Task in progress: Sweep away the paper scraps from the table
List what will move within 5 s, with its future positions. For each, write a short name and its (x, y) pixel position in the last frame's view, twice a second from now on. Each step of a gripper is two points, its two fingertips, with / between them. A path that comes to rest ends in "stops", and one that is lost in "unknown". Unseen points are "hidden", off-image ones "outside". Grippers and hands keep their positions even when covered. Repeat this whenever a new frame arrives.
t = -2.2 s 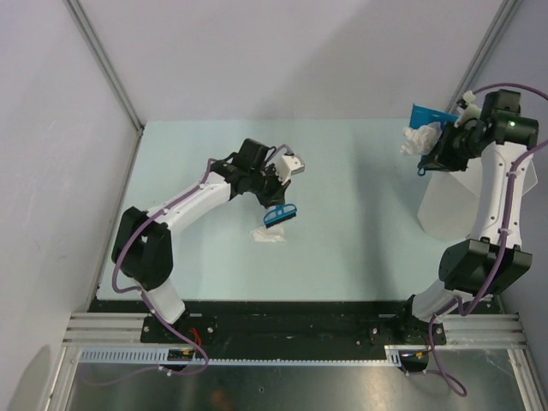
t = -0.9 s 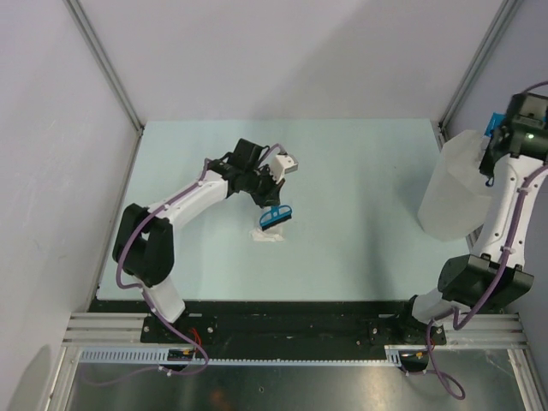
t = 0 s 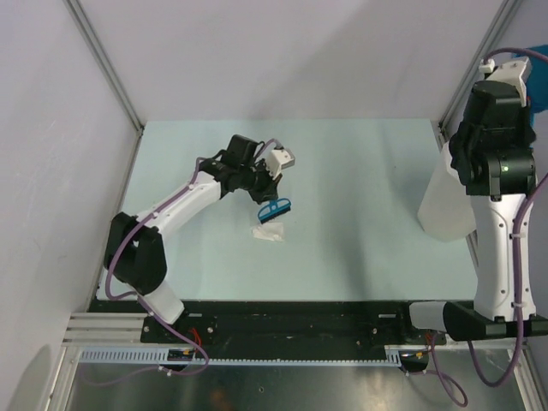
blue hand brush: (274, 208) (244, 185) (255, 203) (265, 221) (273, 235) (250, 217) (243, 209) (252, 213) (257, 215) stops
blue dustpan: (533, 84) (356, 146) (332, 180) (309, 215) (288, 245) (292, 231) (338, 181) (436, 137) (490, 139) (493, 147) (503, 130)
flat white paper scrap: (269, 232) (270, 233) (276, 239) (282, 245) (288, 248) (291, 232) (336, 180) (430, 138) hidden hidden hidden
robot's left gripper: (276, 196)/(277, 197) (242, 174)/(243, 174) (236, 196)/(236, 196) (243, 206)/(243, 206) (279, 220)/(279, 221) (249, 199)/(249, 199) (243, 195)/(243, 195) (255, 200)/(255, 200) (259, 202)/(259, 202) stops
robot's right gripper: (532, 136)/(532, 136) (358, 192)/(358, 192) (322, 277)/(322, 277) (317, 282)/(317, 282) (308, 267)/(308, 267) (307, 263)/(308, 263) (342, 219)/(342, 219) (440, 159)/(440, 160) (508, 183)/(508, 183) (514, 177)/(514, 177) (530, 169)/(530, 168)

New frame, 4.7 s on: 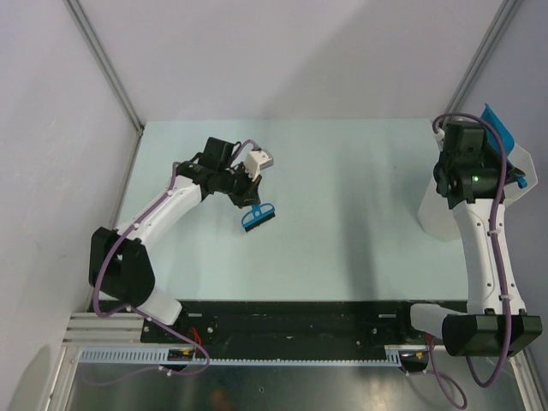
blue hand brush: (258, 215) (252, 212) (239, 203) (235, 199) (239, 198) hidden hidden hidden (294, 205) stops
blue dustpan: (498, 141) (466, 123) (359, 144) (300, 207) stops
robot's left gripper: (260, 202)/(260, 202) (256, 200)/(256, 200) (238, 189)/(239, 189) (235, 186)/(235, 186) (258, 182)/(258, 182) (302, 184)/(302, 184) (308, 199)/(310, 209) (320, 196)/(326, 223) (237, 168)/(259, 186) (188, 197)/(214, 203) (181, 198)/(208, 202)
robot's right gripper: (521, 174)/(522, 174) (503, 143)/(503, 143) (352, 190)/(352, 190) (311, 235)/(311, 235) (303, 229)/(327, 225) (355, 200)/(384, 203) (364, 206)/(394, 209) (369, 203)/(399, 205) (363, 197)/(390, 196) (370, 204)/(396, 204) (372, 210)/(398, 208)

